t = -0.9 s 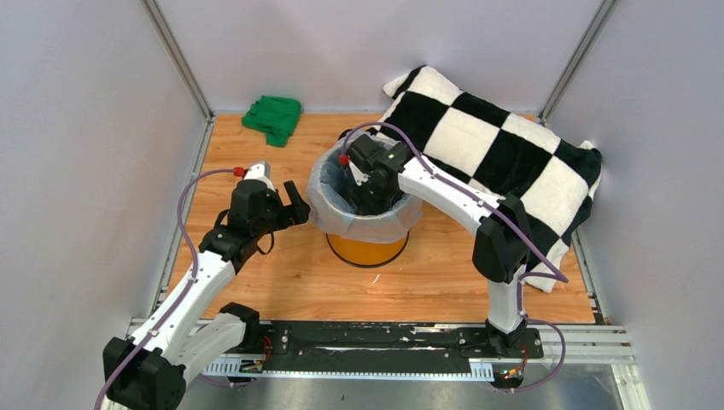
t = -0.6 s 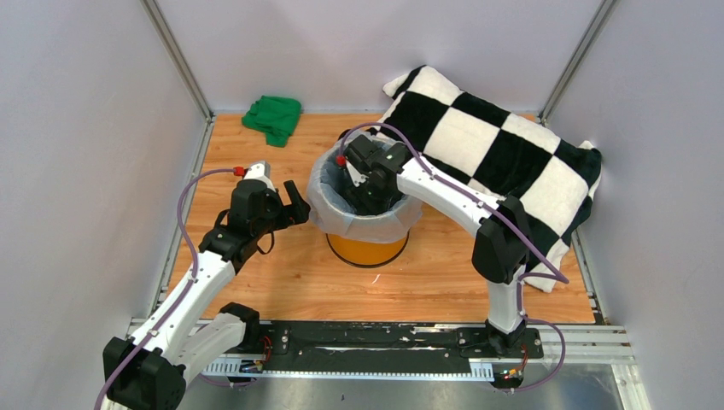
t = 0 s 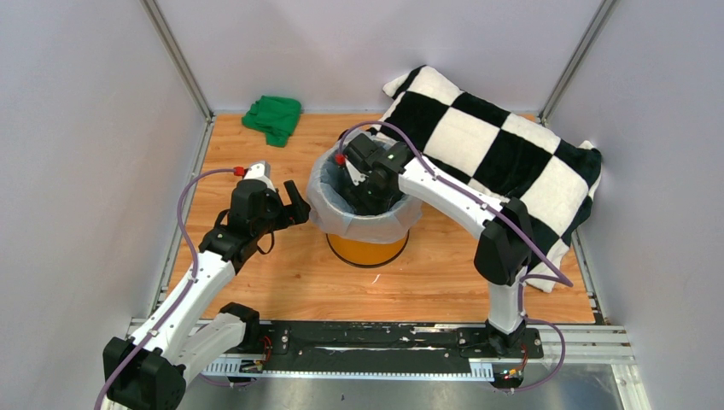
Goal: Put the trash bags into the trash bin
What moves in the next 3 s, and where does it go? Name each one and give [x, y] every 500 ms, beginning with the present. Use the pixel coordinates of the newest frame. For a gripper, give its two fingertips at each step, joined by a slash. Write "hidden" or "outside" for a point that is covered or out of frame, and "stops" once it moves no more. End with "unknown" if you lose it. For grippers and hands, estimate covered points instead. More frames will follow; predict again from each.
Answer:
robot's left gripper: [278, 213]/[308, 206] [278, 213]/[308, 206] [278, 211]/[309, 204] [275, 189]/[308, 187] [275, 175]/[308, 177] [280, 166]/[313, 171] [276, 165]/[309, 168]
robot's right gripper: [369, 224]/[382, 214] [369, 218]/[384, 207] [367, 207]/[382, 196] [375, 186]/[392, 175] [404, 175]/[439, 161] [420, 174]/[457, 165] [423, 170]/[460, 163]

